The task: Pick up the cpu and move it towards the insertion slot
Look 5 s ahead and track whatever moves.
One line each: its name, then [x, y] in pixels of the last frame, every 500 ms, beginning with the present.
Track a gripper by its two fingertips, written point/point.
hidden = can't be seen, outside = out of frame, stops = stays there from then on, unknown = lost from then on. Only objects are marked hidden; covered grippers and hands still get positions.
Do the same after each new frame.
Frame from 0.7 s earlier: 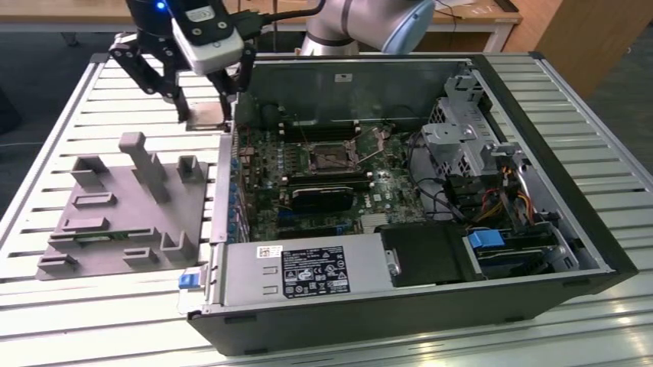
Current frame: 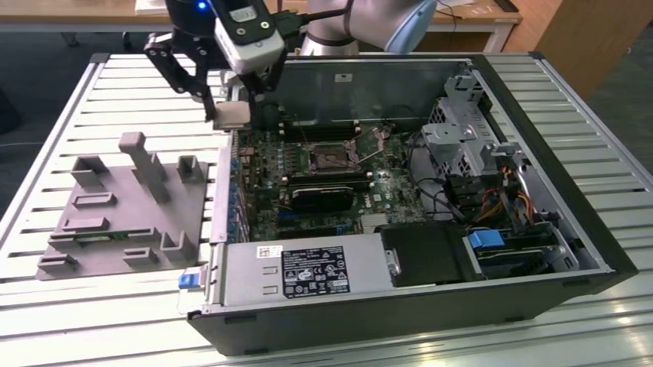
silver square CPU: [232, 115] [250, 115] [269, 114] [288, 112] [306, 112] [324, 111] [340, 110] [356, 109] [359, 108] [358, 105] [357, 102]
gripper: [254, 114]/[218, 115] [272, 113]/[236, 114] [290, 113]/[255, 113] [308, 112]/[273, 113] [326, 112]/[291, 112] [343, 111]/[309, 112] [360, 111]/[327, 111] [375, 110]/[342, 111] [376, 109]/[343, 110] [375, 107]/[342, 107] [373, 103]/[341, 103]

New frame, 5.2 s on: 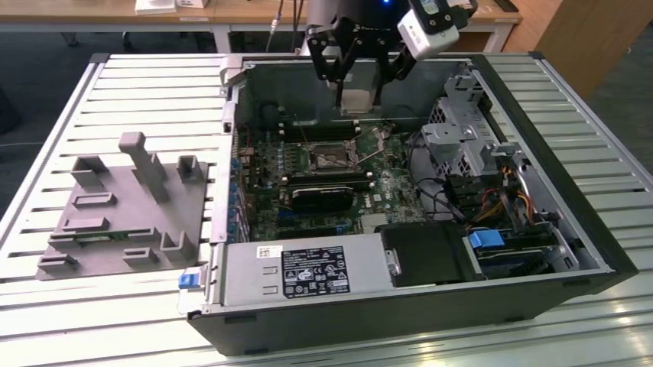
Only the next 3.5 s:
silver square CPU: [356, 101] [355, 97] [353, 93] [351, 90] [349, 87] [347, 84] [345, 81] [344, 78]
gripper: [373, 101]/[341, 102] [371, 97]/[340, 98] [369, 93]/[338, 94] [367, 90]/[336, 90] [364, 87]/[334, 87] [362, 84]/[332, 84] [360, 80]/[330, 80] [359, 78]/[329, 78]

